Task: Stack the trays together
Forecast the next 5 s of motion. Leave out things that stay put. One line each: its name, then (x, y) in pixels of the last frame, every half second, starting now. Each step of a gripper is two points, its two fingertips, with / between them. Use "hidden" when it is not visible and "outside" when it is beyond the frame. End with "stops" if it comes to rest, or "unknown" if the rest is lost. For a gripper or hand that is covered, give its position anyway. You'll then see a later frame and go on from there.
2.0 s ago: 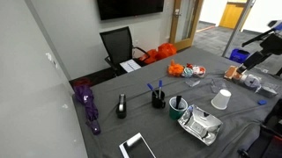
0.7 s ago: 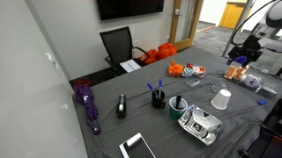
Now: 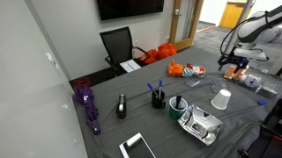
gripper: (234, 73)/(220, 70) (237, 74)/(223, 72) (237, 73)/(223, 72) (237, 73)/(223, 72) (237, 73)/(223, 72) (237, 73)/(223, 72) (237, 73)/(223, 72) (237, 75)/(223, 74) (240, 81)/(226, 81) stops

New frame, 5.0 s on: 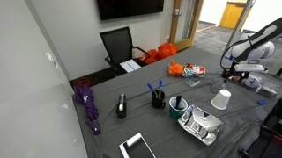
clear plastic tray: (219, 86) (218, 85) (217, 85) (216, 83) (215, 75) (211, 70) (202, 69) (194, 68) (191, 71) (192, 75) (193, 78)
gripper: (239, 83)/(225, 83) (231, 86)/(221, 85) (225, 87)/(221, 87) (225, 86)/(224, 86) (226, 77)/(225, 77) (219, 70)/(218, 70) (207, 65)/(207, 65) (201, 71)/(201, 70) (199, 73)/(198, 73) (200, 75)/(199, 75) (202, 79)/(200, 77)

